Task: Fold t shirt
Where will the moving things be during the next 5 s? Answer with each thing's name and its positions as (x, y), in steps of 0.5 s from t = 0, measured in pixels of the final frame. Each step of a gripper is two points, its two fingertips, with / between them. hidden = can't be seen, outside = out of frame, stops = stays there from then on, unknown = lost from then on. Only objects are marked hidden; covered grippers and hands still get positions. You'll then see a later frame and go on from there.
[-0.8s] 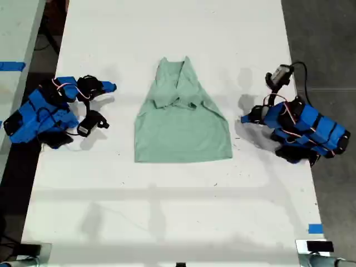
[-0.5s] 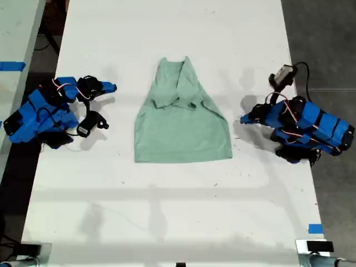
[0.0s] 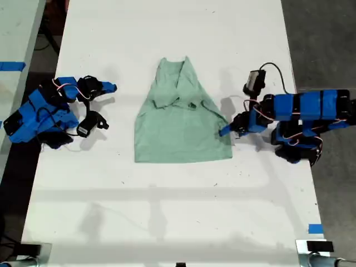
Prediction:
robot's right gripper: (240, 134)/(226, 132) (236, 139)/(235, 139) (220, 123)/(220, 123) (195, 134)/(181, 138) (237, 117)/(236, 117) (238, 123)/(238, 123) stops

